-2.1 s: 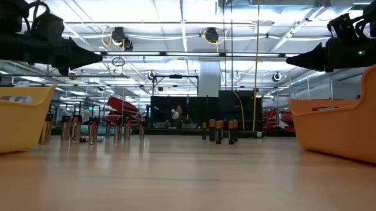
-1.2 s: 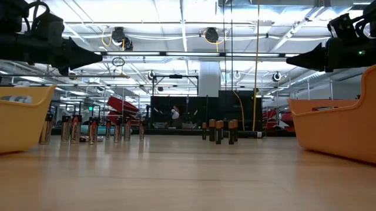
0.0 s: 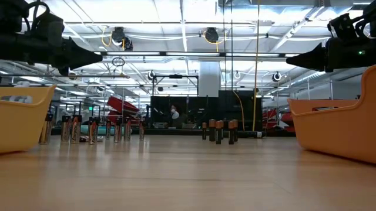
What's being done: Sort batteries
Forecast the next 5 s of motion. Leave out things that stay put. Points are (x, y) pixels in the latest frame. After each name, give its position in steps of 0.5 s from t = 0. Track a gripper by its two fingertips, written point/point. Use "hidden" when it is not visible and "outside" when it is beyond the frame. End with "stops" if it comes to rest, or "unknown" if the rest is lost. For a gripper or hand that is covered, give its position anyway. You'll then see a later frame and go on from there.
robot's left gripper: (102, 59)/(102, 59) (102, 59)/(102, 59) (102, 59)/(102, 59) (102, 56)/(102, 55) (101, 52)/(101, 50) (99, 43)/(100, 40) (109, 58)/(111, 58) (106, 65)/(106, 62) (81, 89)/(81, 83) (65, 104)/(65, 100) (52, 104)/(58, 98)
robot's right gripper: (287, 60)/(288, 61) (287, 60)/(288, 61) (287, 60)/(288, 61) (287, 58)/(287, 61) (289, 52)/(288, 56) (285, 57)/(284, 62) (263, 59)/(265, 62) (247, 59)/(248, 62) (241, 65)/(242, 68) (243, 74)/(245, 77) (246, 78)/(247, 80)

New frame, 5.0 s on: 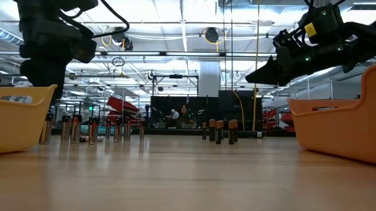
silver Energizer battery: (46, 128) (46, 128) (46, 128) (46, 128) (46, 128) (46, 128) (50, 114) (56, 56) (31, 41) hidden hidden
robot's left gripper: (52, 104)/(58, 98) (33, 117)/(39, 112) (36, 125)/(41, 123) (43, 125)/(48, 123) (46, 124)/(50, 123) (50, 124)/(51, 123) (54, 111)/(55, 110) (74, 60)/(76, 57) (27, 30)/(26, 21) outside (36, 58)/(39, 41)
robot's right gripper: (246, 78)/(247, 80) (246, 78)/(247, 80) (246, 78)/(247, 80) (246, 79)/(248, 81) (246, 79)/(248, 81) (246, 79)/(248, 81) (246, 79)/(248, 81) (246, 80)/(248, 82) (246, 87)/(247, 89) (243, 83)/(245, 85) (242, 78)/(244, 80)

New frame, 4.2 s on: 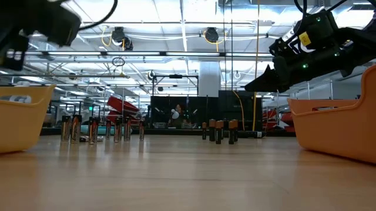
silver Energizer battery: (66, 128) (66, 128) (66, 128) (66, 128) (66, 128) (66, 128) (66, 128) (69, 109) (74, 80) hidden hidden
robot's left gripper: outside outside (32, 82)/(33, 79) (57, 97)/(53, 96) (54, 116)/(53, 117) (61, 129)/(62, 131) (67, 134)/(68, 136) (74, 127)/(74, 127) (81, 49)/(82, 44) outside outside
robot's right gripper: (245, 87)/(246, 89) (243, 82)/(245, 83) (242, 78)/(244, 80) (243, 82)/(245, 83) stops

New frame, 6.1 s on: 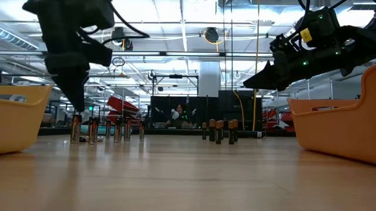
silver Energizer battery: (91, 128) (91, 128) (91, 128) (91, 126) (84, 87) hidden hidden hidden hidden hidden hidden
robot's left gripper: (82, 111)/(81, 112) (86, 128)/(86, 130) (94, 129)/(95, 131) (96, 129)/(97, 129) (98, 91)/(98, 90) (52, 54)/(52, 47) outside (64, 85)/(66, 79) (78, 104)/(76, 99) (81, 119)/(80, 119) (83, 132)/(81, 133)

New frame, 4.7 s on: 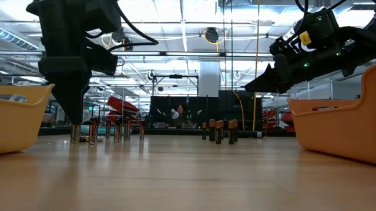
silver Energizer battery: (76, 129) (76, 129) (50, 88) (14, 32) hidden hidden hidden hidden hidden hidden hidden
robot's left gripper: (80, 123)/(78, 125) (76, 138)/(75, 139) (69, 110)/(67, 110) (21, 47)/(12, 41) (16, 88)/outside (51, 69)/(41, 64) (99, 85)/(97, 87) (127, 78)/(126, 79) (130, 71)/(131, 72) (135, 73)/(137, 75) (137, 73)/(138, 75)
robot's right gripper: (245, 87)/(246, 89) (245, 87)/(246, 89) (245, 88)/(247, 89) (248, 94)/(250, 96) (248, 92)/(250, 94) (248, 92)/(250, 94) (247, 89)/(249, 91) (244, 82)/(245, 84) (234, 77)/(236, 76) (220, 103)/(222, 103) (220, 119)/(221, 118)

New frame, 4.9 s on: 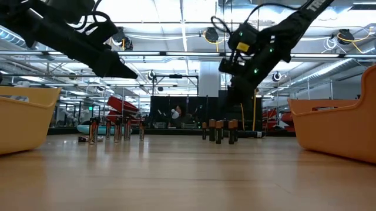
black and copper battery: (222, 130) (222, 130) (222, 130) (222, 127) (237, 107) (286, 79) (319, 95) hidden hidden hidden hidden
orange plastic basket: (342, 122) (342, 122) (342, 122) (342, 122) (342, 122) (342, 122) (341, 120) (335, 114) (334, 118) stops
robot's left gripper: (136, 74)/(137, 76) (137, 74)/(139, 75) (137, 75)/(138, 76) (136, 77)/(137, 78) (136, 78)/(137, 80) (136, 78)/(137, 80) (136, 77)/(137, 79) (137, 76)/(138, 77) (140, 74)/(140, 75) (142, 70)/(142, 70) (142, 71)/(142, 71)
robot's right gripper: (219, 113)/(220, 112) (217, 130)/(218, 128) (219, 135)/(219, 134) (218, 134)/(218, 133) (232, 112)/(232, 111) (302, 82)/(302, 83) (333, 110)/(332, 112) (330, 113)/(326, 122) (257, 87)/(256, 91) (246, 108)/(245, 109) (233, 114)/(230, 114)

